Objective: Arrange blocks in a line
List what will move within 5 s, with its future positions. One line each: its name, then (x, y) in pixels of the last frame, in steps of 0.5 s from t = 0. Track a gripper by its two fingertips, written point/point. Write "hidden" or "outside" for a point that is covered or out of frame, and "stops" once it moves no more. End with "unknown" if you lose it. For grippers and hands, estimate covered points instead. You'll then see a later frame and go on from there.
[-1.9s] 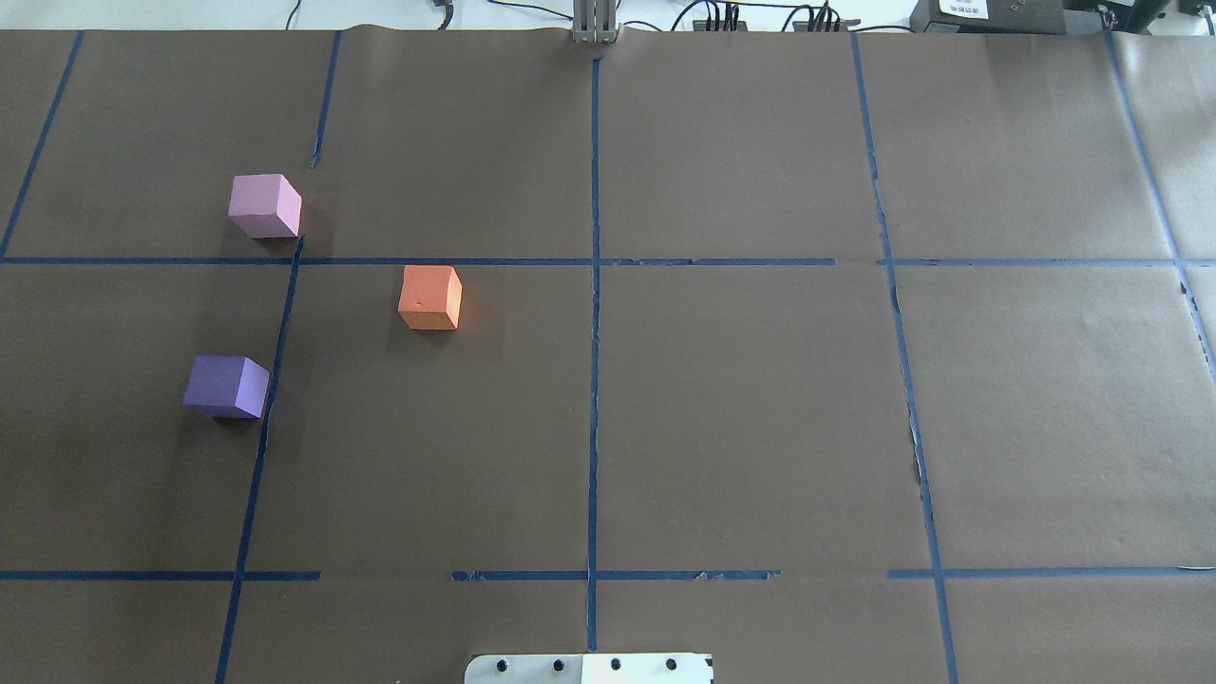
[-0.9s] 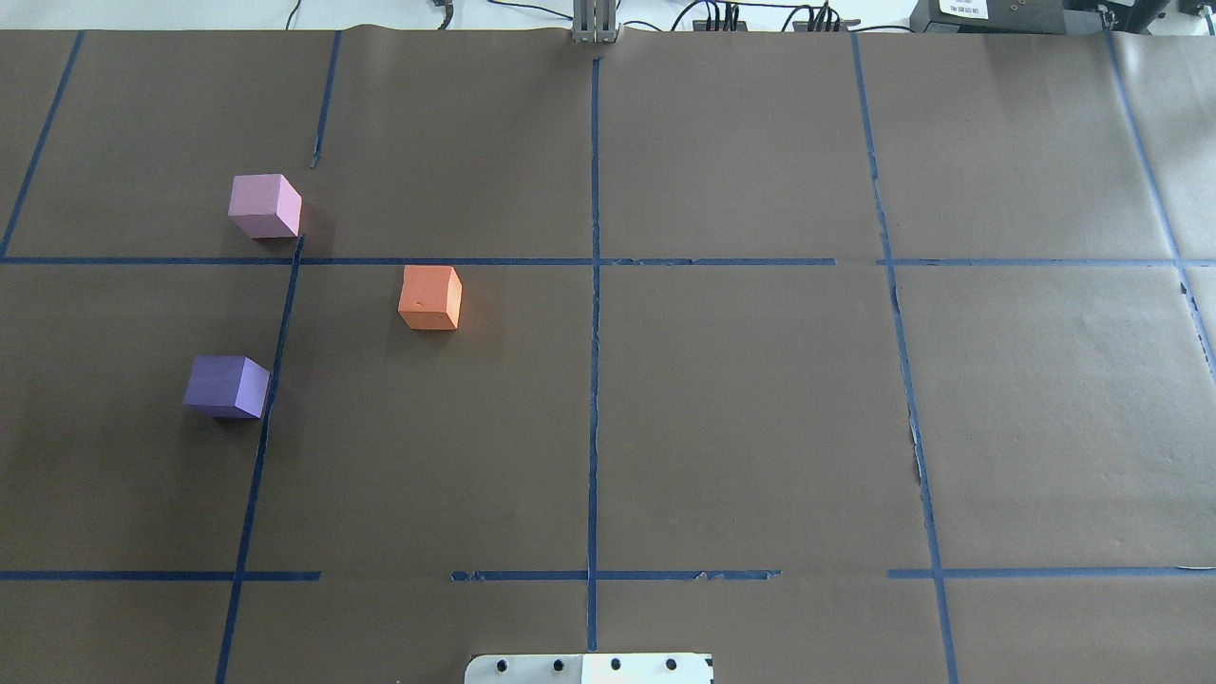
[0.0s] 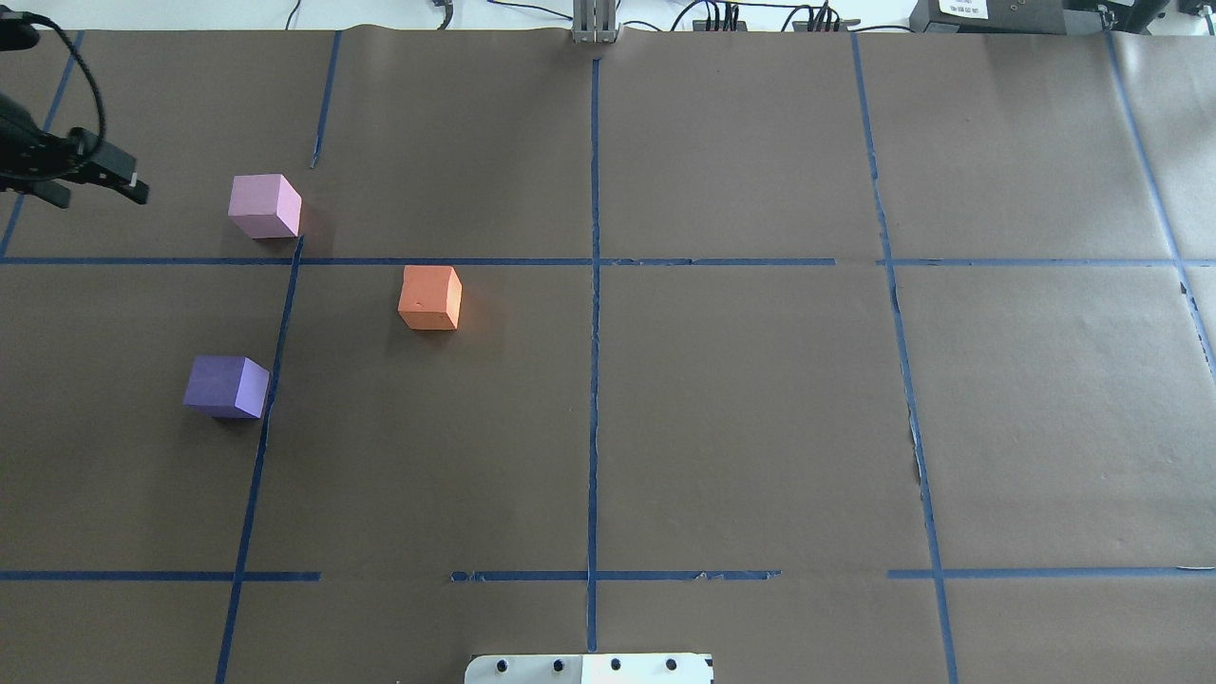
orange block: (429, 298) (429, 298) (429, 298) (429, 298) (429, 298) (429, 298) (429, 298) (431, 287) (285, 254) (225, 263) (223, 268)
robot's left gripper: (69, 199)/(142, 197) (310, 257)/(380, 253) (373, 285)/(442, 284) (380, 283)/(448, 285) (389, 292)/(457, 294) (395, 309)/(460, 312) (412, 311)/(454, 313) (398, 278)/(438, 278) (257, 259)/(300, 262) (194, 279)/(236, 283) (201, 283)/(242, 286)

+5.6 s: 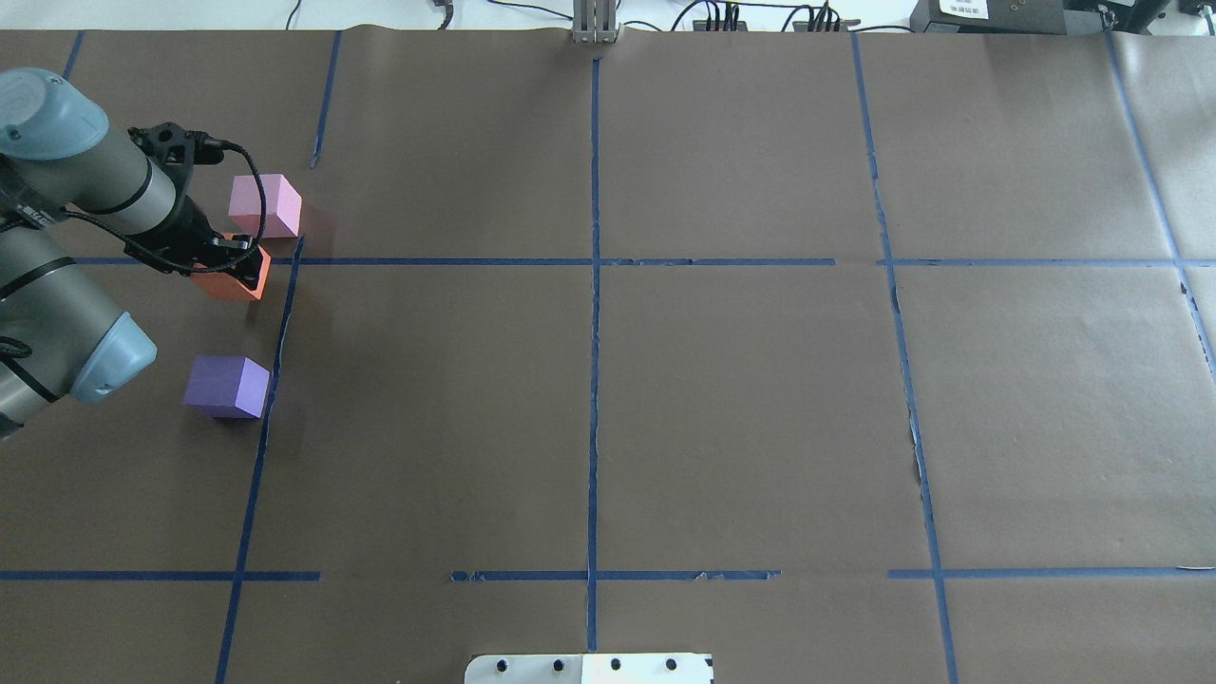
robot's left gripper: (212, 282)/(251, 285) (222, 292)/(261, 295) (234, 301)/(272, 303) (235, 308)/(273, 310) (219, 305)/(283, 308) (216, 292)/(282, 297) (139, 236)/(215, 236) (92, 201)/(172, 202) outside/(19, 178) outside outside

